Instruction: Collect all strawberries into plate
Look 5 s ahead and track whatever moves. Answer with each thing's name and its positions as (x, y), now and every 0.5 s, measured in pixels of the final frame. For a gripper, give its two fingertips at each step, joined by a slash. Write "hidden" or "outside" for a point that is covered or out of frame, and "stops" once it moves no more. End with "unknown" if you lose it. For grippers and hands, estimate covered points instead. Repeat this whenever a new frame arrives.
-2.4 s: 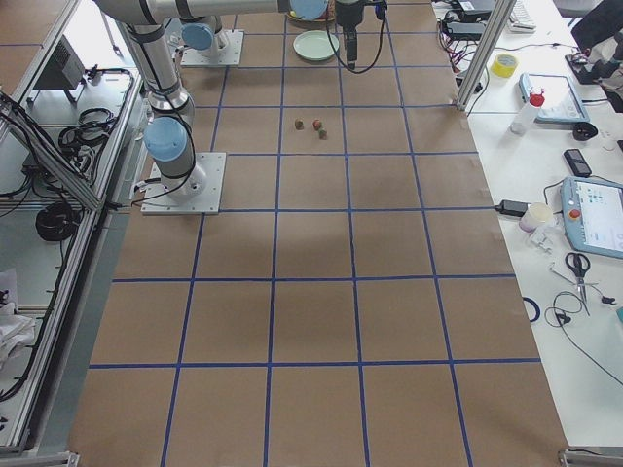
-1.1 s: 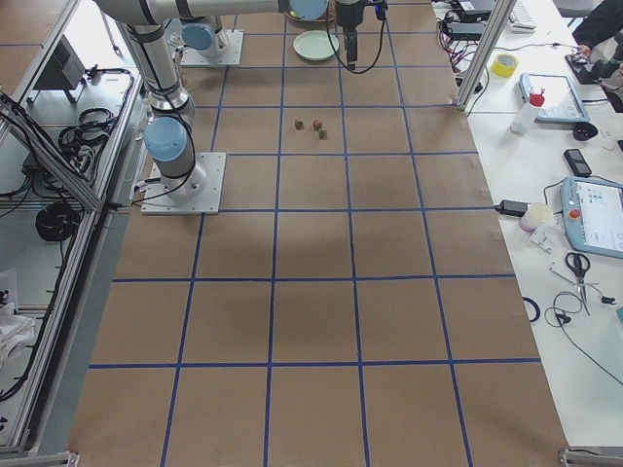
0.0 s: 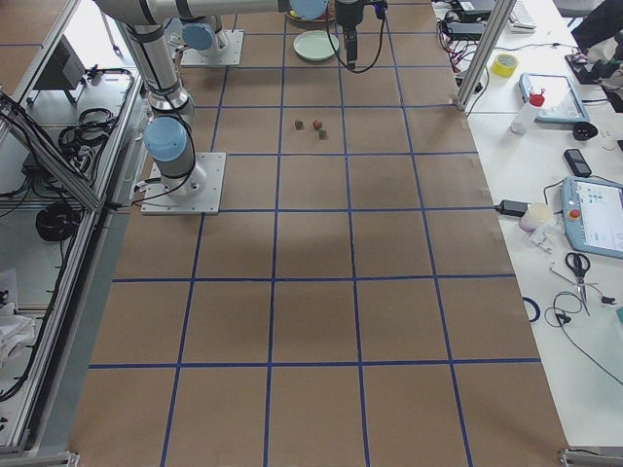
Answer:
dark greenish strawberry: (322, 134) (322, 134) (322, 134) (322, 134) (322, 134) (322, 134) (322, 134) (322, 134) (322, 135) (320, 135) (323, 121)
robot's right gripper: (349, 50)/(351, 69) (350, 53)/(353, 72) (350, 71)/(352, 90) (343, 101)/(344, 120) (327, 119)/(328, 138) (326, 123)/(325, 141) (326, 125)/(325, 142) (325, 131)/(324, 140) stops

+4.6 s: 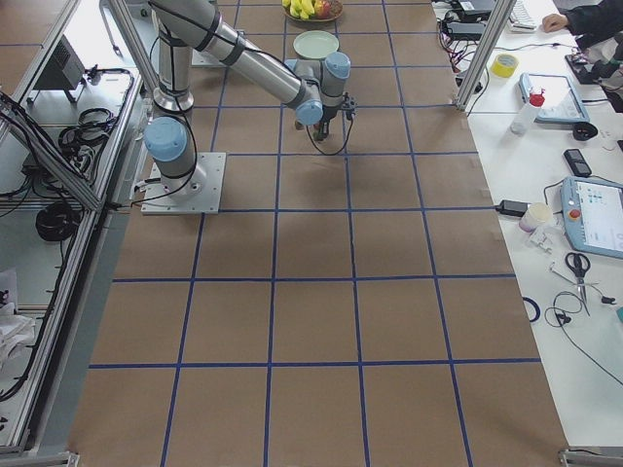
dark greenish strawberry: (320, 135) (323, 120) (326, 104) (326, 85) (323, 79) (320, 83) (319, 84) (319, 84) hidden hidden hidden
robot's right gripper: (320, 133)/(320, 140) (322, 131)/(322, 137) (330, 107)/(330, 113) (328, 80)/(327, 86) (323, 77)/(323, 83) (321, 79)/(321, 85) (324, 71)/(324, 86) (324, 90)/(323, 105) (315, 110)/(313, 125) (316, 116)/(313, 130) (318, 120)/(315, 132)

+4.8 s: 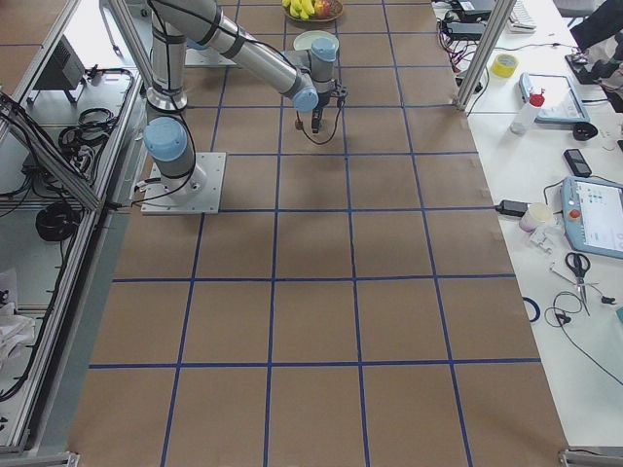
red strawberry: (317, 125) (319, 115) (320, 105) (321, 96) (324, 93) stops
dark brownish strawberry: (299, 125) (299, 125) (299, 125) (299, 125) (299, 125) (299, 125) (299, 125) (299, 125) (299, 124) (303, 109) (307, 93)
robot's right gripper: (318, 119)/(315, 132) (317, 121)/(316, 129) (321, 116)/(320, 122) (321, 93)/(320, 99) (323, 89)/(322, 96) (322, 82)/(319, 98) (304, 109)/(301, 124) (300, 118)/(297, 131) (300, 122)/(299, 128) (306, 106)/(304, 112) (309, 86)/(308, 92)

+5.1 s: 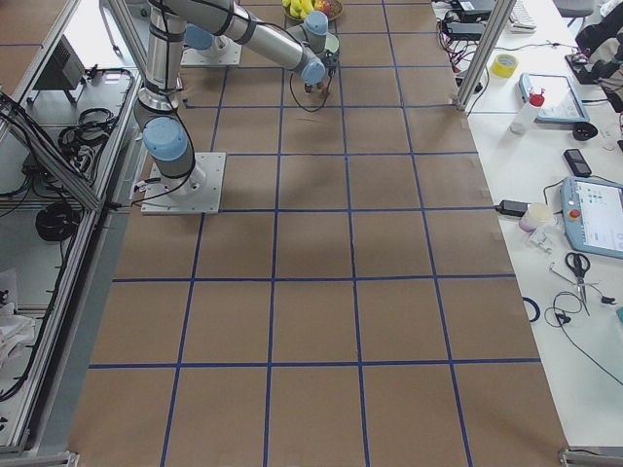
robot's left gripper: outside outside/(327, 1) outside/(328, 6) (328, 17)/(331, 27) (334, 46)/(335, 56) (330, 68)/(329, 78) (329, 78)/(327, 88) (327, 84)/(326, 92) (331, 84)/(331, 87) (345, 55)/(345, 59) (345, 24)/(345, 28)
robot's right gripper: (310, 84)/(308, 91) (311, 83)/(309, 93) (320, 70)/(317, 87) (330, 54)/(330, 72) (336, 45)/(340, 65) (343, 45)/(348, 65) (348, 44)/(350, 64) (347, 47)/(349, 67) (347, 50)/(349, 70) (345, 58)/(347, 78) (355, 60)/(357, 79)

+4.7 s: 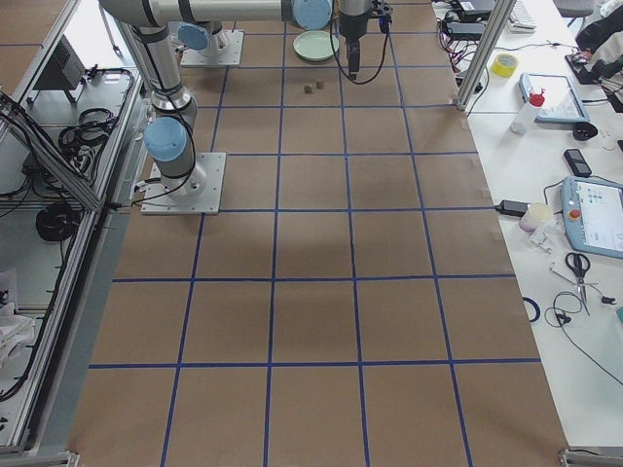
robot's left gripper: (349, 39)/(349, 43) (338, 23)/(338, 27) (327, 28)/(327, 32) (328, 25)/(330, 36) (327, 42)/(334, 53) (319, 60)/(331, 70) (315, 70)/(329, 80) (313, 77)/(323, 85) (321, 76)/(325, 79) (336, 40)/(339, 44) (325, 30)/(327, 35)
robot's right gripper: (350, 59)/(352, 79) (355, 61)/(357, 80) (354, 65)/(356, 84) (354, 65)/(356, 85) (354, 67)/(356, 86) (352, 71)/(353, 90) (349, 75)/(351, 95) stops

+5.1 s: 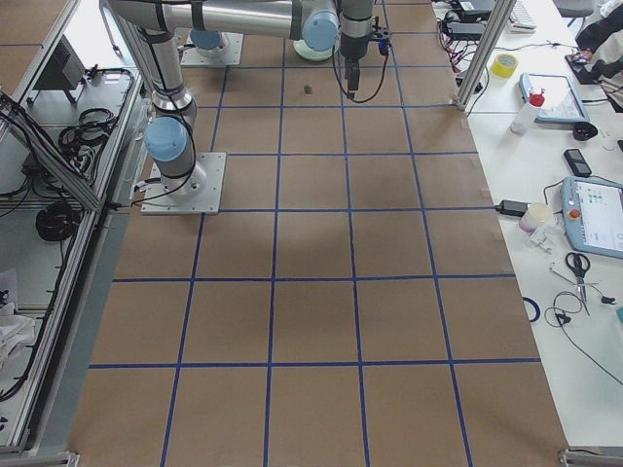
dark brownish strawberry: (308, 89) (308, 89) (308, 89) (308, 89) (308, 89) (315, 81) (322, 74) hidden hidden hidden (326, 51)
robot's left gripper: (322, 31)/(325, 37) (321, 25)/(329, 38) (315, 43)/(327, 56) (306, 68)/(319, 79) (301, 79)/(313, 90) (309, 84)/(313, 87) (324, 60)/(328, 65) (326, 35)/(328, 40) (323, 29)/(325, 36) (331, 9)/(336, 23) outside

